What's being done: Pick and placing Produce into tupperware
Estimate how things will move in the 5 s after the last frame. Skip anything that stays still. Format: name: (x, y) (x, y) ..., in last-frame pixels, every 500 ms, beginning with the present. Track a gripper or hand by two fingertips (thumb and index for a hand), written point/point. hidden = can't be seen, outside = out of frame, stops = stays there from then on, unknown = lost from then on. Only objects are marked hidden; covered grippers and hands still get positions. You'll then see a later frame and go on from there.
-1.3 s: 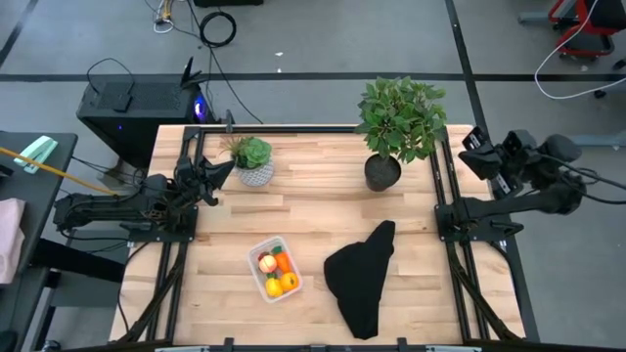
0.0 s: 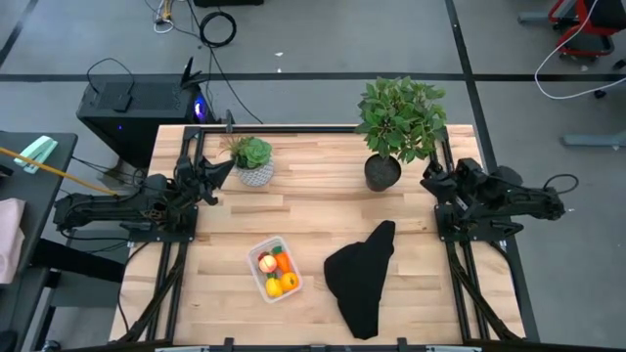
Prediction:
robot's left gripper: (234, 162)/(234, 162) (234, 162)/(234, 162) (234, 162)/(234, 162) (236, 164)/(236, 164) (236, 170)/(236, 170) (241, 179)/(241, 179) (247, 191)/(247, 192) (233, 184)/(233, 185) (237, 190)/(237, 190) (245, 201)/(245, 201) (245, 203)/(245, 203)
robot's right gripper: (421, 181)/(421, 181) (410, 184)/(410, 184) (392, 196)/(392, 196) stops

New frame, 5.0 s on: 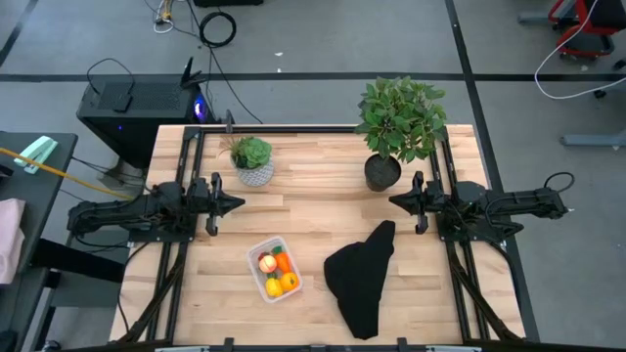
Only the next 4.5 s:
human hand: outside outside outside outside outside outside outside (2, 335)/(13, 329) (0, 347)/(6, 342) outside

